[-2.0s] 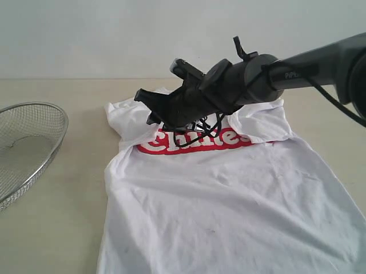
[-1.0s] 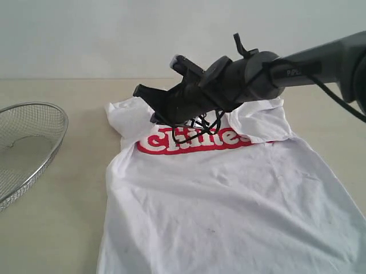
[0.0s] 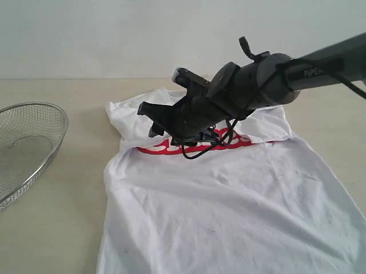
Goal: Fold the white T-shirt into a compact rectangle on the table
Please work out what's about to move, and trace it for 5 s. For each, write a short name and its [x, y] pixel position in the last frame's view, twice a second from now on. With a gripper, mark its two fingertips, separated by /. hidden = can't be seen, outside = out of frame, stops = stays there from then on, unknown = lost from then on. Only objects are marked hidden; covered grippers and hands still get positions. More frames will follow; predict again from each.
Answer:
robot's left gripper: outside outside outside outside outside outside [13, 188]/[31, 193] [53, 239]/[75, 241] outside outside outside
robot's right gripper: [148, 133]/[170, 142] [162, 105]/[162, 105] [129, 128]/[129, 128] [124, 150]/[124, 150] [111, 158]/[111, 158] [105, 110]/[105, 110] [212, 91]/[212, 91] [295, 157]/[328, 155] [354, 257]/outside outside outside

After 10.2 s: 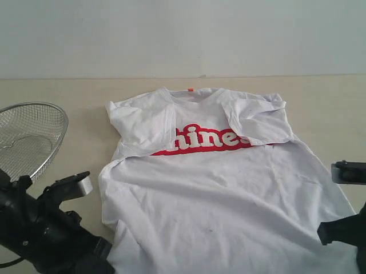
white T-shirt: [222, 191] [219, 190] [216, 181] [212, 165] [209, 150] [208, 145] stops
robot's left gripper: outside [120, 253]/[122, 253] [126, 191]/[128, 190] [127, 149]/[129, 149] [127, 106]/[128, 105] [122, 103]/[124, 102] [119, 103]/[121, 102] [117, 97]/[119, 96] [120, 108]/[122, 107] [123, 111]/[125, 111] [127, 117]/[129, 116]
robot's right gripper: outside [336, 257]/[337, 257] [309, 199]/[309, 199] [289, 157]/[290, 158] [270, 114]/[271, 114] [270, 97]/[270, 97] [281, 96]/[281, 96] [278, 101]/[280, 102] [270, 127]/[284, 130] [264, 120]/[279, 126] [263, 113]/[279, 119]

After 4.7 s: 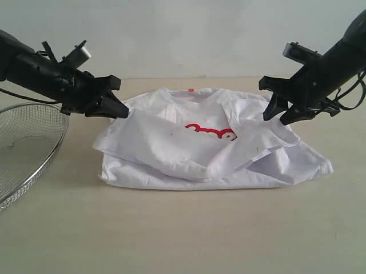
robot's left gripper: [127, 115]/[128, 115] [127, 118]/[129, 118] [127, 119]/[129, 118] [128, 120]/[129, 119] [128, 120]/[129, 119] [122, 99]/[123, 98] [120, 96]/[122, 96] [121, 96]/[122, 95] [121, 96]/[122, 95] [121, 96]/[122, 96] [119, 87]/[120, 86]
robot's right gripper: [262, 117]/[278, 123] [267, 114]/[284, 120] [275, 123]/[292, 126] [270, 130]/[286, 134] [274, 133]/[275, 134] [272, 110]/[273, 110] [291, 102]/[291, 102] [275, 112]/[293, 119] [267, 125]/[283, 131] [272, 118]/[272, 119] [283, 92]/[283, 92]

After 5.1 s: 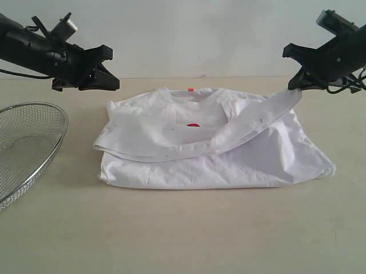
robot's left gripper: [118, 86]/[120, 85] [118, 85]/[119, 84] [123, 90]/[125, 90] [99, 105]/[101, 104] [93, 176]/[94, 175] [90, 202]/[92, 201] [106, 175]/[108, 174] [110, 168]/[111, 166] stops
robot's right gripper: [289, 88]/[289, 88] [296, 79]/[296, 79] [286, 86]/[302, 95] [307, 92]/[309, 92] [292, 143]/[293, 143] [241, 175]/[241, 175] [210, 144]/[211, 144] [190, 164]/[190, 164] [187, 141]/[187, 141] [193, 91]/[193, 91] [184, 103]/[188, 104]

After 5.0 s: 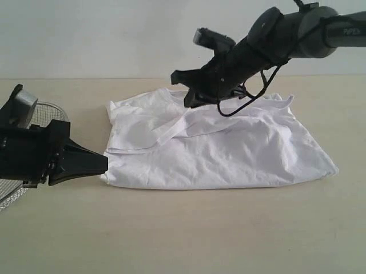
robot's left gripper: [108, 167]/[109, 166] [102, 169]/[104, 168] [101, 170]/[102, 169] [101, 170]/[102, 169] [101, 170]/[102, 169] [101, 170]/[102, 169] [101, 171]/[102, 170] [101, 172]/[102, 171] [100, 174]/[101, 173] [97, 160]/[98, 160] [103, 112]/[116, 129]
robot's right gripper: [184, 103]/[188, 104] [161, 111]/[179, 121] [149, 133]/[168, 143] [150, 134]/[168, 144] [147, 135]/[162, 147] [149, 127]/[149, 127] [143, 98]/[143, 98] [145, 96]/[145, 97] [138, 89]/[155, 105] [156, 75]/[172, 91] [227, 104]/[238, 118]

